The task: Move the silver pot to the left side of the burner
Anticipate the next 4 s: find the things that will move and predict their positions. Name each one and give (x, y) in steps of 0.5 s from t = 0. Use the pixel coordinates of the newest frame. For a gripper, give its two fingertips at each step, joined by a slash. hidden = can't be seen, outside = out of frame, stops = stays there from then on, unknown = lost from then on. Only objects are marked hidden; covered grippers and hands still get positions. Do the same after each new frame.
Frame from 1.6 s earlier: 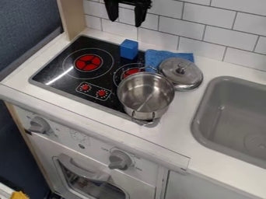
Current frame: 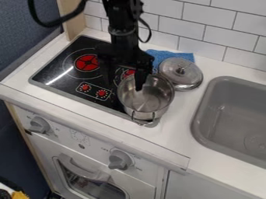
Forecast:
silver pot: (145, 96) (145, 96) (150, 98) (142, 86) (118, 62) (99, 50) (86, 47) (87, 48) (87, 49)
black robot gripper: (109, 84)/(138, 91) (112, 91)/(138, 97) (122, 96)/(128, 97) (114, 84)/(118, 84) (89, 65)/(94, 64) (72, 55)/(77, 53) (64, 53)/(69, 51) (61, 57)/(72, 52) (58, 61)/(74, 54)

